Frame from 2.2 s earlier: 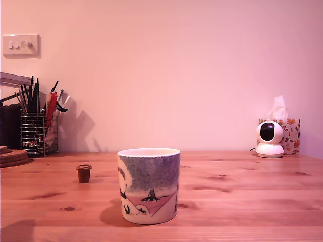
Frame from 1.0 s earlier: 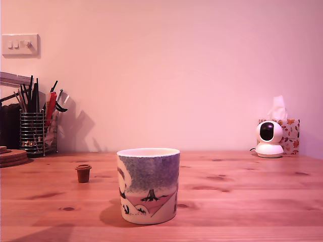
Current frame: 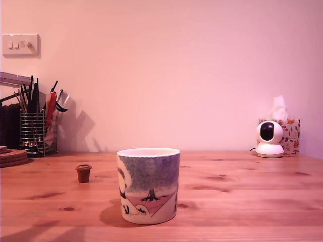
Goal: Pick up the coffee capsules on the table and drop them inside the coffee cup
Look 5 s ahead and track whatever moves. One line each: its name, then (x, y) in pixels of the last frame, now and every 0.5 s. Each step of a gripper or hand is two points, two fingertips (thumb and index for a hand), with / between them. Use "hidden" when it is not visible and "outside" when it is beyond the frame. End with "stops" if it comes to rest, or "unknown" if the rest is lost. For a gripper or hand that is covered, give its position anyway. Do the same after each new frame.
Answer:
gripper: outside outside outside outside/(2, 119) outside/(18, 133) (14, 158)/(35, 158) (33, 172)/(52, 173) (61, 172)/(81, 173) (67, 174)/(88, 176) (78, 165)/(97, 167) (81, 166)/(100, 168)

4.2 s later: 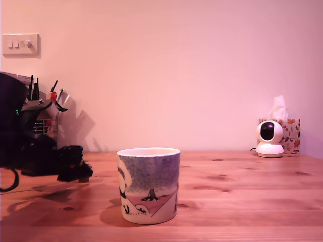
brown coffee capsule: (84, 173) hidden hidden hidden (84, 174) (86, 173) (88, 172) (91, 160) (90, 144) (92, 128) (102, 111)
gripper: (71, 172)/(91, 174) (78, 170)/(98, 172) (81, 168)/(100, 171) (81, 178)/(98, 180) (85, 178)/(94, 179) (87, 176)/(94, 177) (89, 176)/(96, 177) (93, 168)/(99, 168) (90, 154)/(96, 153) (95, 135)/(100, 132) (106, 121)/(110, 118)

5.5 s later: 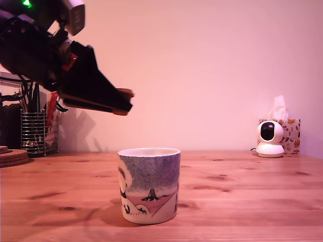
brown coffee capsule: (122, 102) (137, 100) (142, 114) (145, 123) hidden hidden hidden hidden hidden hidden hidden
blue coffee capsule: hidden hidden hidden hidden hidden hidden hidden hidden hidden (188, 222) (85, 193)
human hand: outside outside outside outside outside outside outside outside outside (194, 233)/(166, 219) (91, 170)/(65, 180)
gripper: (127, 112)/(130, 109) (143, 110)/(146, 107) (146, 113)/(149, 111) (155, 130)/(159, 130) (154, 131)/(157, 131) (152, 134)/(156, 134) (150, 135)/(158, 134) (150, 136)/(157, 135) (133, 130)/(133, 130) (90, 129)/(90, 129) (26, 119)/(26, 119)

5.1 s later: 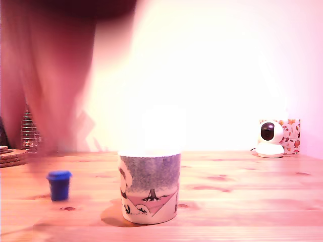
gripper: (20, 116)/(20, 116) (14, 109)/(14, 109) (13, 110)/(13, 110) (0, 113)/(15, 110) outside/(17, 118) (1, 110)/(30, 107) (4, 117)/(31, 117) (20, 130)/(45, 132) (26, 149)/(50, 151) (31, 168)/(53, 170) (37, 185)/(58, 187)

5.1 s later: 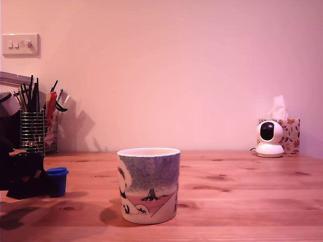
blue coffee capsule: (57, 183) (57, 183) (57, 183) (57, 182) (57, 181) (58, 179) (62, 170) (67, 145) (77, 126) (90, 117) (100, 114)
gripper: (36, 187)/(58, 189) (42, 185)/(63, 187) (48, 185)/(68, 187) (49, 184)/(69, 186) (55, 184)/(65, 185) (58, 182)/(68, 183) (65, 173)/(73, 173) (70, 151)/(77, 149) (78, 133)/(84, 131) (94, 128)/(99, 125) (106, 117)/(112, 115)

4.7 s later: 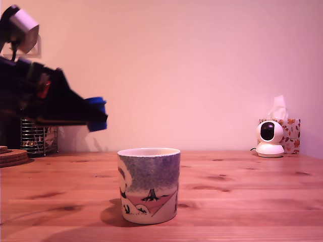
blue coffee capsule: (95, 114) (103, 114) (116, 122) (118, 131) (120, 134) (121, 134) (121, 133) (120, 132) (126, 136) hidden hidden
gripper: (100, 121)/(105, 118) (106, 119)/(113, 116) (121, 126)/(127, 124) (121, 138)/(127, 138) (124, 140)/(130, 140) (124, 141)/(130, 141) (124, 140)/(130, 140) (124, 133)/(134, 133) (125, 132)/(136, 133) (130, 132)/(140, 133) (129, 133)/(140, 134)

